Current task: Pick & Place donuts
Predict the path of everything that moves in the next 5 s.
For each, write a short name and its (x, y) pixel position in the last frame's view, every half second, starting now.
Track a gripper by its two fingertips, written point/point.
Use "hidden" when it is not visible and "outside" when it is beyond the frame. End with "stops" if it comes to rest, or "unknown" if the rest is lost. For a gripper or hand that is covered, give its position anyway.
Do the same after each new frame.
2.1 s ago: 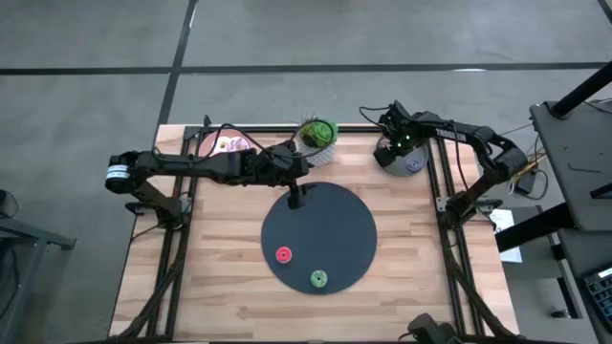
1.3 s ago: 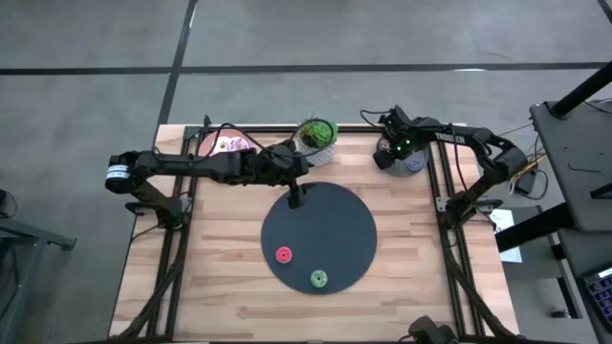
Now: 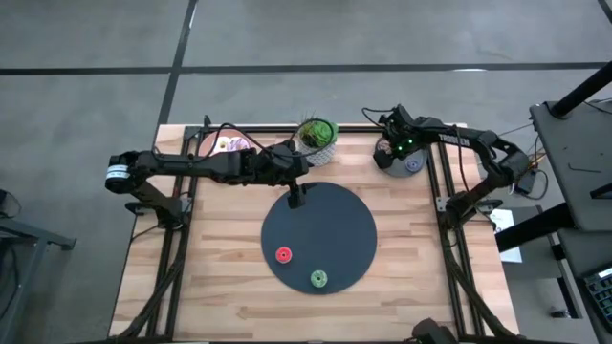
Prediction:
robot's left gripper: (314, 165)/(317, 182) (311, 163)/(314, 180) (303, 190)/(301, 208) (296, 222)/(291, 240) (289, 240)/(282, 258) (288, 250)/(280, 266) (287, 249)/(280, 264) (287, 249)/(281, 264) (290, 246)/(285, 262) stops
robot's right gripper: (379, 163)/(391, 157) (377, 148)/(387, 141) (367, 171)/(374, 161) (360, 199)/(363, 188) (359, 219)/(359, 207) (360, 223)/(359, 212) stops

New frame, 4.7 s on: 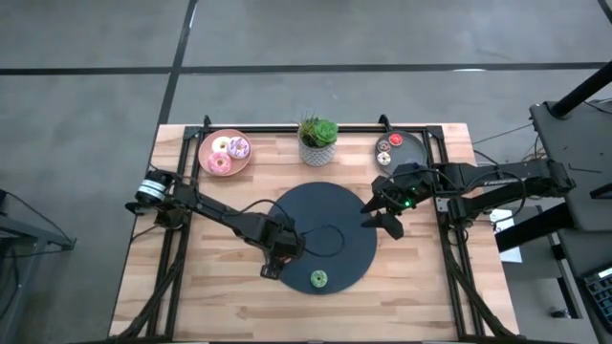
small red donut: (283, 255) (283, 255) (283, 255) hidden hidden hidden hidden hidden hidden (315, 207) (324, 187)
robot's left gripper: (290, 248)/(285, 263) (293, 246)/(288, 264) (290, 244)/(284, 263) (292, 246)/(285, 265) (291, 249)/(283, 266) (291, 250)/(283, 266) (290, 252)/(284, 265) (289, 252)/(284, 264) (297, 238)/(292, 249) (315, 206)/(312, 219) (327, 179)/(327, 192)
robot's right gripper: (361, 226)/(360, 214) (361, 226)/(360, 214) (361, 225)/(360, 214) (361, 225)/(360, 214) (361, 226)/(360, 214) (361, 226)/(361, 214) (362, 226)/(361, 214) (362, 226)/(361, 214) (362, 226)/(361, 214) (362, 226)/(361, 214) (358, 213)/(356, 199)

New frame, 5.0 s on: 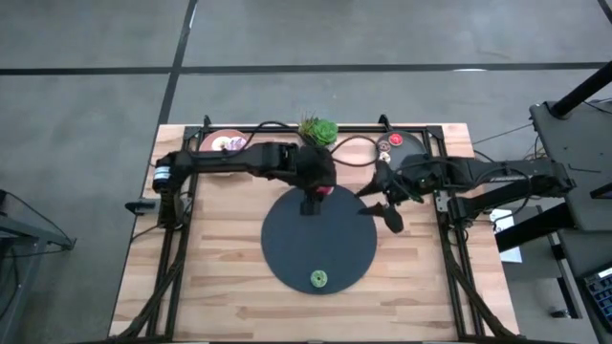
small red donut: (324, 187) (327, 183) (333, 171) (338, 166) (339, 163) (338, 162) (336, 159) (333, 157) stops
robot's left gripper: (327, 179)/(327, 192) (331, 175)/(330, 188) (338, 166)/(337, 179) (342, 162)/(341, 174) (342, 156)/(342, 168) (342, 157)/(342, 169) (339, 151)/(339, 163) (337, 152)/(336, 165) stops
robot's right gripper: (358, 213)/(356, 199) (355, 188)/(356, 171) (356, 180)/(358, 162) (359, 174)/(361, 156) (367, 169)/(371, 151) (361, 172)/(366, 156) (359, 164)/(366, 160) (346, 163)/(354, 163) (339, 158)/(346, 160) (333, 155)/(340, 157) (333, 157)/(340, 160)

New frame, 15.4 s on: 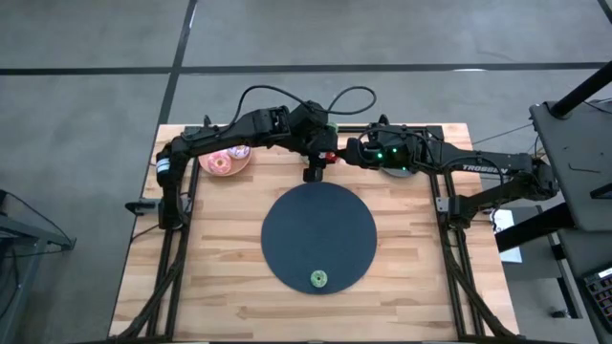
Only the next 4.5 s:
small red donut: (331, 156) (331, 156) (331, 156) (331, 155) (332, 152) (333, 152) (346, 143) (360, 134) hidden hidden
robot's left gripper: (335, 146)/(334, 160) (335, 146)/(334, 160) (335, 146)/(334, 160) (334, 146)/(333, 160) (326, 138)/(326, 156) (317, 132)/(319, 150) (312, 125)/(315, 143) (310, 125)/(312, 144) (311, 129)/(314, 146) (313, 132)/(319, 148)
robot's right gripper: (335, 152)/(337, 153) (335, 153)/(337, 153) (335, 153)/(337, 153) (335, 153)/(337, 153) (335, 153)/(337, 153) (335, 152)/(337, 153) (340, 141)/(342, 142) (365, 135)/(367, 136) (382, 143)/(384, 143) (385, 140)/(387, 140)

